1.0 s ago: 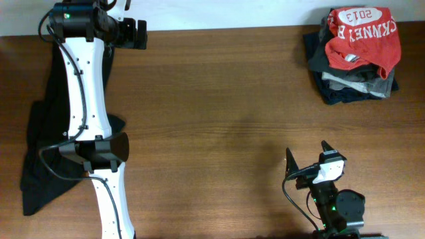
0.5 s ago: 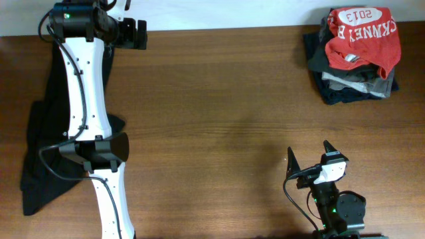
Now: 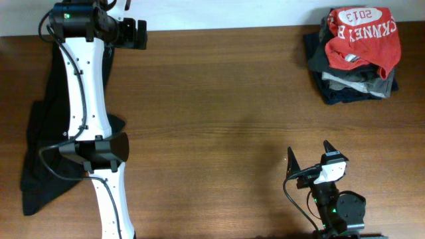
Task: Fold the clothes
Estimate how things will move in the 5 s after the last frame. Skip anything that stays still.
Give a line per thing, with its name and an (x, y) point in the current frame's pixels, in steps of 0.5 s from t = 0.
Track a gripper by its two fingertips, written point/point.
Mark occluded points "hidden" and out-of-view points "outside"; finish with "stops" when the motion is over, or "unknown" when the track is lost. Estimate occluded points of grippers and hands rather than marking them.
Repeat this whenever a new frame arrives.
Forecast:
robot's left gripper: (113, 37)/(147, 38) (114, 37)/(147, 39) (126, 25)/(158, 28) (128, 71)/(160, 76) (117, 108)/(153, 113) (104, 134)/(141, 136) (107, 145)/(144, 147) (110, 152)/(146, 154) stops

